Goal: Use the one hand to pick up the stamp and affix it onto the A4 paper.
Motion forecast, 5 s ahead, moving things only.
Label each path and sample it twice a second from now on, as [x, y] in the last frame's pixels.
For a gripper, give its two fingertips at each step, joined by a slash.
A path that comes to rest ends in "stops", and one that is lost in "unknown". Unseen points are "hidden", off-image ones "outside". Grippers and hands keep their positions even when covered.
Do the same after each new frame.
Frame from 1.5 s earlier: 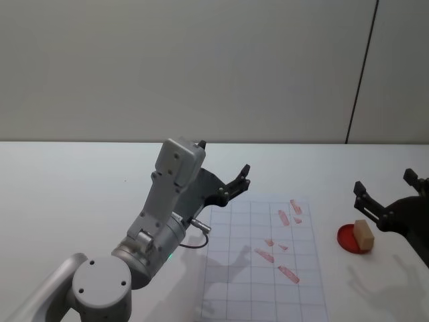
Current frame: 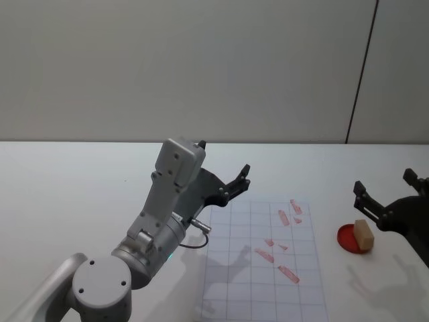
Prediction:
wooden block stamp: [363, 235] [363, 235] [363, 235] [363, 235] [363, 235] [363, 235] [363, 235] [363, 235] [362, 234] [361, 234] [355, 231]
robot's right gripper: [356, 186]/[403, 174] [357, 194]/[403, 184] [357, 216]/[402, 208] [352, 224]/[396, 217] [346, 223]/[389, 220] [340, 228]/[382, 225] [337, 230]/[378, 227] [344, 229]/[367, 227] [351, 229]/[360, 228] [351, 229]/[360, 228] [345, 226]/[354, 225]

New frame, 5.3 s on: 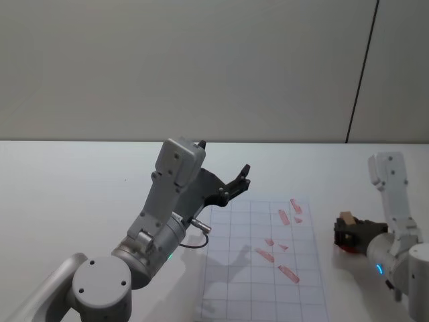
wooden block stamp: [349, 227] [346, 226] [349, 229] [354, 231] [356, 233] [357, 234] [351, 224] [320, 212] [281, 210] [257, 212] [251, 213]
robot's right gripper: [337, 221]/[346, 220] [335, 221]/[344, 220] [338, 224]/[347, 223] [343, 226]/[353, 225] [347, 228]/[357, 227] [347, 231]/[356, 231] [341, 221]/[350, 220] [312, 201]/[322, 199] [265, 208]/[274, 205] [243, 208]/[251, 205] [238, 210]/[246, 207]

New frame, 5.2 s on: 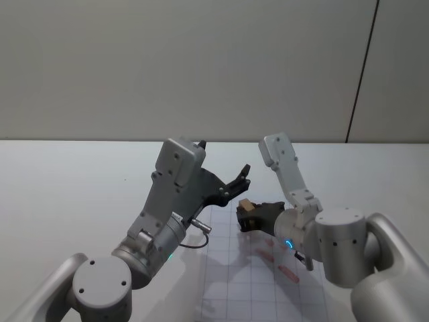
wooden block stamp: [249, 213] [255, 211] [261, 213] [264, 218] [266, 222] [269, 225] [271, 229] [273, 231] [276, 223] [269, 198] [280, 191]
robot's right gripper: [238, 210]/[246, 207] [245, 209]/[253, 206] [251, 211]/[259, 208] [254, 218]/[262, 215] [257, 222]/[265, 219] [259, 227]/[267, 224] [262, 230]/[270, 227] [264, 232]/[273, 230] [264, 219]/[272, 216] [257, 192]/[265, 189] [265, 184]/[274, 181]

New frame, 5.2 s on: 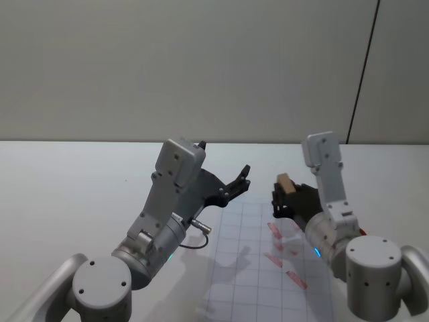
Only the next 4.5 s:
wooden block stamp: [286, 191] [319, 197] [347, 206] [355, 214] [357, 221] [356, 225] [356, 229] stops
robot's right gripper: [275, 186]/[284, 183] [308, 195]/[317, 193] [336, 202]/[347, 202] [349, 213]/[360, 213] [348, 219]/[358, 219] [346, 224]/[356, 223] [340, 225]/[358, 223] [330, 225]/[367, 222] [323, 207]/[365, 202] [318, 189]/[361, 183]

